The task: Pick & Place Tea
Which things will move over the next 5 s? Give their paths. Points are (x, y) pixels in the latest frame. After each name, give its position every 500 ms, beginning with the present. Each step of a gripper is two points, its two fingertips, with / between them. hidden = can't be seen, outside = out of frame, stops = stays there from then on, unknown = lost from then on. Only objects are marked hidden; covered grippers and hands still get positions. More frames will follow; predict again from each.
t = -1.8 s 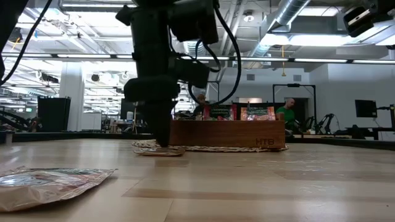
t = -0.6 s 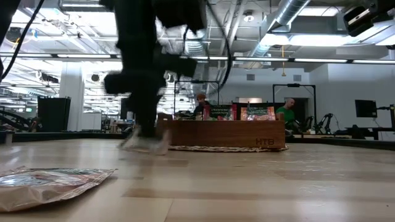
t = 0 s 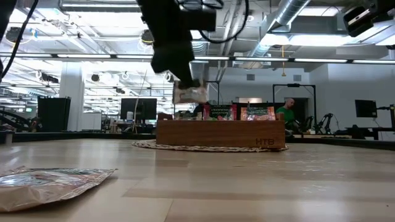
beige tea packet: (190, 91) (189, 104) (189, 111) (188, 118) (187, 125) stops
robot's left gripper: (189, 83)/(189, 83) (190, 92)/(190, 92) (182, 100)/(182, 100) (185, 106)/(185, 106) (186, 114)/(186, 114) (186, 111)/(186, 112) (187, 105)/(186, 112) (193, 42)/(192, 50) (137, 28)/(138, 17) (111, 49)/(104, 39) (106, 88)/(97, 83)

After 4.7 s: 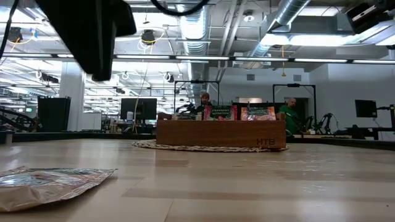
beige tea packet: (44, 186) (44, 186) (44, 186) (44, 181) (73, 155) (122, 115) (163, 85) (171, 91) (180, 96) (183, 100) (186, 104)
robot's left gripper: (104, 78)/(95, 71) (99, 96)/(89, 90) (82, 138)/(68, 140) (59, 190)/(38, 201) (42, 210)/(34, 215) (85, 139)/(85, 139) (165, 65)/(165, 65) (178, 76)/(178, 76) (179, 90)/(179, 90) (182, 90)/(182, 90) (183, 93)/(183, 93)

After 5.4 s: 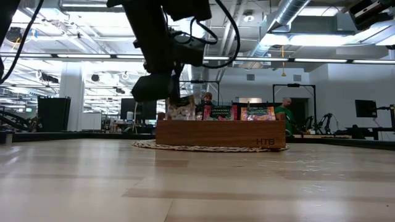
beige tea packet: (181, 112) (181, 115) (181, 119) stops
robot's left gripper: (177, 100)/(177, 100) (178, 105)/(178, 105) (178, 108)/(178, 108) (178, 106)/(177, 109) (185, 90)/(183, 96) (123, 50)/(123, 52) outside outside outside outside outside

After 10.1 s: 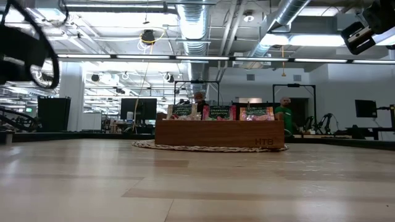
beige tea packet: hidden (107, 78) (173, 84) (179, 100) (181, 109) (181, 110) (181, 112) (181, 114) (181, 117) (182, 119) (184, 121)
robot's left gripper: outside (96, 68)/(96, 68) (170, 76)/(170, 76) (181, 96)/(181, 96) (179, 101)/(179, 101) (179, 103)/(179, 103) (181, 102)/(179, 105) (188, 95)/(185, 102) (193, 100)/(190, 107) (198, 95)/(195, 103) (195, 86)/(192, 95)

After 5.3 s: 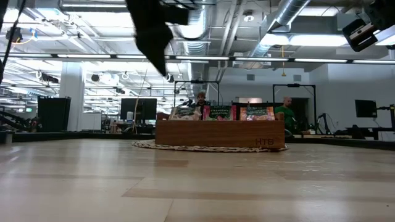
robot's left gripper: (169, 73)/(169, 78) (126, 59)/(129, 57) (116, 64)/(118, 56) (106, 71)/(105, 63) (105, 80)/(103, 73) (107, 81)/(107, 75) (106, 85)/(107, 80) (109, 74)/(110, 68) (107, 68)/(106, 62) (106, 73)/(105, 67) (106, 73)/(105, 67)
robot's right gripper: outside outside outside outside/(343, 2) outside (331, 15)/(319, 25) (329, 27)/(318, 35) (329, 33)/(318, 41) (333, 35)/(321, 41) (340, 31)/(326, 41) (340, 31)/(326, 41)

